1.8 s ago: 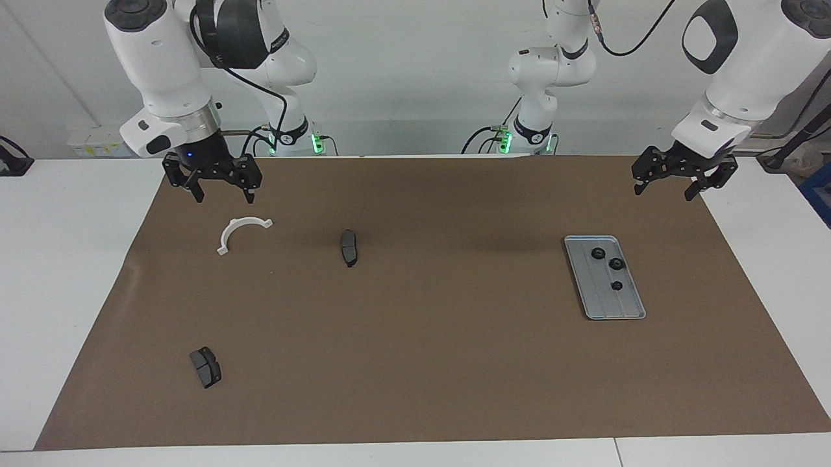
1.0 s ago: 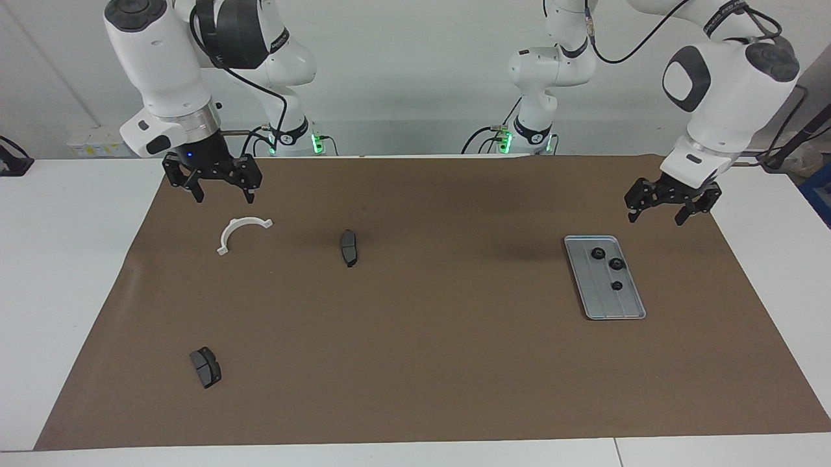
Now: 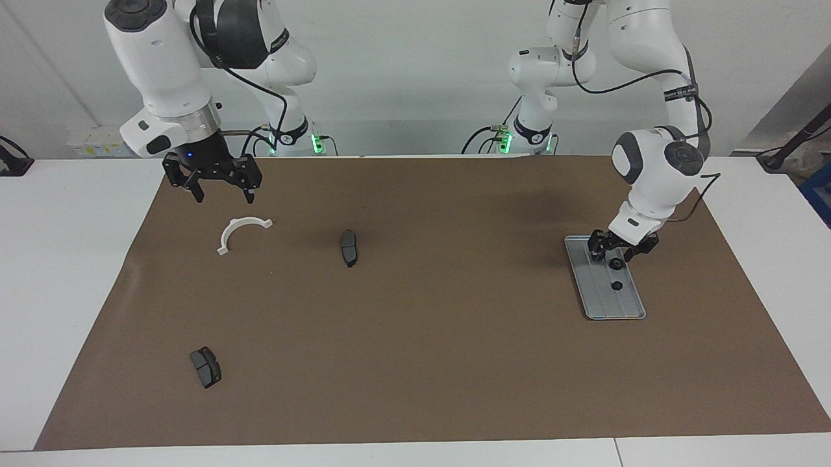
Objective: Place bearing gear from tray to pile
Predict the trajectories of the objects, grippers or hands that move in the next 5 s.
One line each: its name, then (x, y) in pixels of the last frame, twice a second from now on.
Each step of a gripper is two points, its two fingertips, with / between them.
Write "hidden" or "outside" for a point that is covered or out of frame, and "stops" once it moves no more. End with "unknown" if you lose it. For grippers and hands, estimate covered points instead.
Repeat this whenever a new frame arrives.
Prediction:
black bearing gear: (597, 253) (597, 253) (597, 253) (597, 253) (594, 260) (554, 270) (468, 251) (451, 247) (439, 243) stops
robot's left gripper: (596, 260)/(625, 260) (589, 252)/(612, 252) (586, 251)/(606, 251) (587, 252)/(601, 251) (593, 255)/(604, 255) (550, 269)/(561, 267) (461, 251)/(472, 250) (427, 244)/(444, 243) (461, 261)/(491, 254) (570, 279)/(602, 273) (608, 280)/(639, 277)
robot's right gripper: (202, 199)/(249, 200) (202, 199)/(249, 200) (202, 199)/(249, 200) (202, 199)/(249, 200) (202, 199)/(249, 200) (202, 199)/(249, 200) (202, 199)/(249, 200) (202, 199)/(249, 200) (202, 199)/(249, 200) (204, 197)/(250, 199) (250, 198)/(296, 198)

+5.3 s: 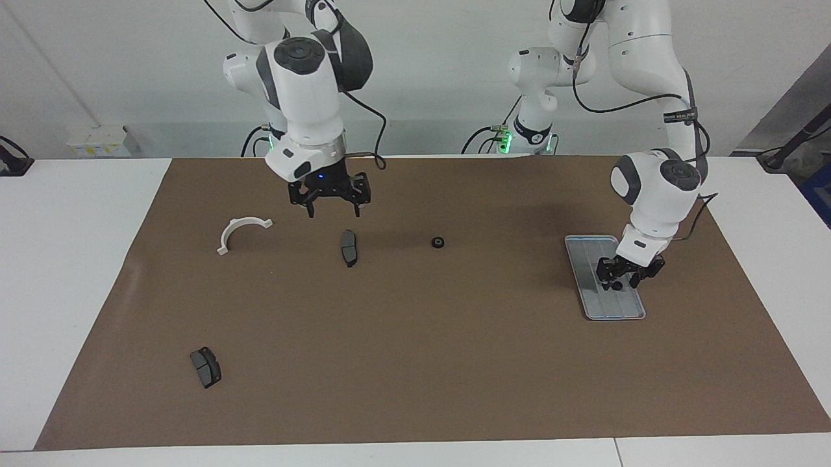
black bearing gear: (438, 243) (438, 243) (438, 243) (438, 243) (438, 243) (437, 243) (424, 252) (353, 285) (248, 317) (231, 329) (231, 330)
small black bearing gear: (617, 285) (617, 285) (616, 286) (613, 287) (600, 289) (530, 288) (508, 284) (467, 268) (445, 253) stops
robot's left gripper: (606, 289)/(633, 287) (605, 292)/(626, 290) (610, 291)/(623, 290) (613, 291)/(623, 290) (600, 295)/(609, 294) (525, 292)/(534, 289) (497, 285)/(505, 283) (443, 263)/(452, 261) (432, 253)/(460, 250) (522, 280)/(550, 272) (600, 276)/(628, 271)
robot's right gripper: (310, 214)/(353, 213) (377, 239)/(415, 238) (415, 245)/(449, 244) (424, 250)/(455, 249) (431, 246)/(453, 245) (430, 244)/(447, 244) (411, 259)/(424, 259) (314, 298)/(328, 298) (240, 318)/(255, 319) (220, 327)/(238, 328) (218, 322)/(258, 323)

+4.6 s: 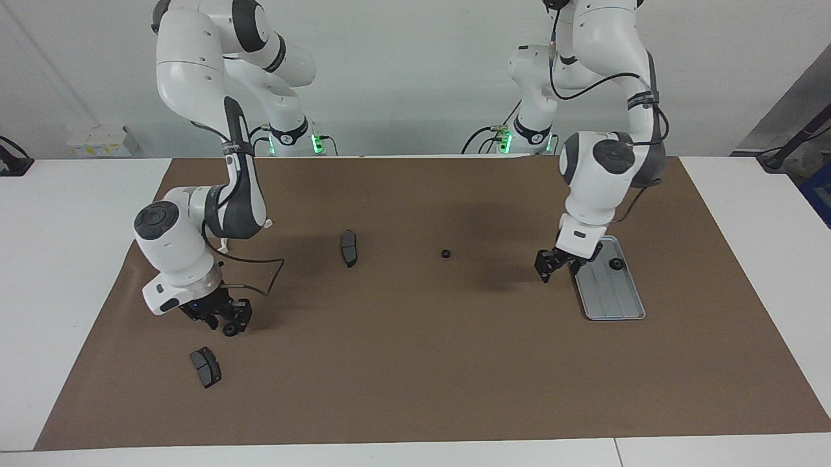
small black bearing gear: (445, 253) (445, 253) (445, 253) (445, 253) (445, 253) (445, 253) (445, 253) (445, 254) (419, 265) (335, 265) (281, 261)
black bearing gear: (617, 263) (617, 263) (617, 263) (616, 264) (614, 265) (612, 268) (610, 273) (586, 285) (538, 282) (472, 271) (447, 267)
robot's left gripper: (547, 281)/(574, 274) (608, 272)/(635, 268) (611, 268)/(635, 261) (611, 275)/(627, 262) (611, 276)/(623, 264) (611, 274)/(619, 266) (609, 282)/(616, 276) (576, 293)/(586, 288) (496, 280)/(508, 277) (442, 259)/(463, 257) (463, 261)/(498, 255)
robot's right gripper: (217, 327)/(241, 328) (233, 318)/(273, 319) (330, 293)/(369, 295) (404, 259)/(441, 260) (427, 253)/(460, 255) (434, 252)/(458, 252) (437, 256)/(454, 256) (440, 257)/(449, 257) (386, 275)/(395, 275) (300, 264)/(309, 264) (251, 260)/(260, 260)

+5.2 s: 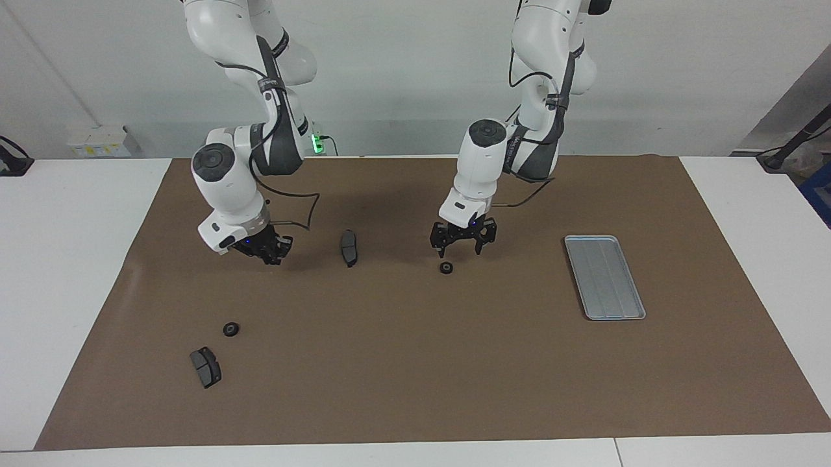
small black bearing gear: (273, 261) (248, 258) (254, 259) (255, 259) (255, 259) (255, 259) (255, 259) (255, 259) (255, 259) (255, 259) hidden
black bearing gear: (447, 267) (447, 267) (447, 267) (447, 267) (447, 267) (447, 267) (447, 267) (444, 269) (433, 276) (383, 286) (310, 296)
robot's left gripper: (497, 259)/(533, 253) (585, 244)/(624, 242) (621, 191)/(663, 190) (629, 157)/(674, 155) (625, 170)/(670, 169) (618, 173)/(662, 172) (618, 172)/(662, 172) stops
robot's right gripper: (243, 259)/(252, 259) (243, 258)/(257, 258) (235, 265)/(273, 261) (314, 260)/(352, 255) (390, 252)/(427, 248) (426, 265)/(459, 262) (433, 271)/(459, 268) (435, 274)/(455, 272) (437, 277)/(449, 275) (376, 294)/(390, 294) (304, 302)/(317, 302)

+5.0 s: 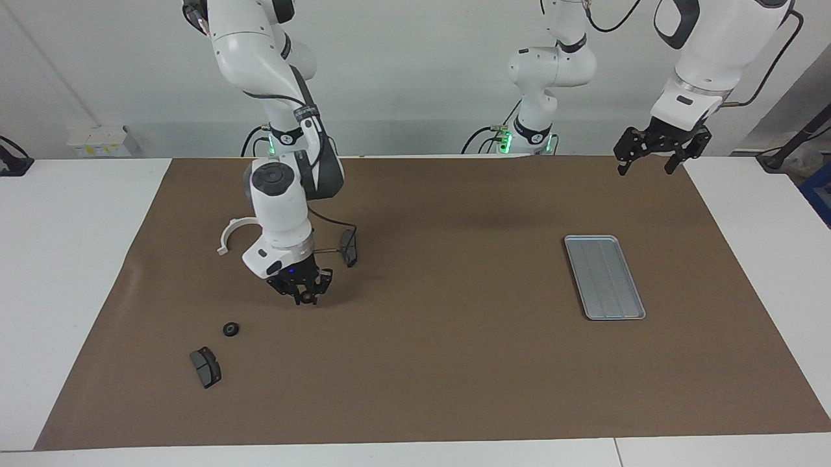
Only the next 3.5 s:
black bearing gear: (305, 297) (287, 306) stops
robot's right gripper: (299, 302)/(313, 302) (276, 309)/(292, 309) (256, 302)/(295, 302) (225, 239)/(269, 242) (194, 182)/(240, 187) stops

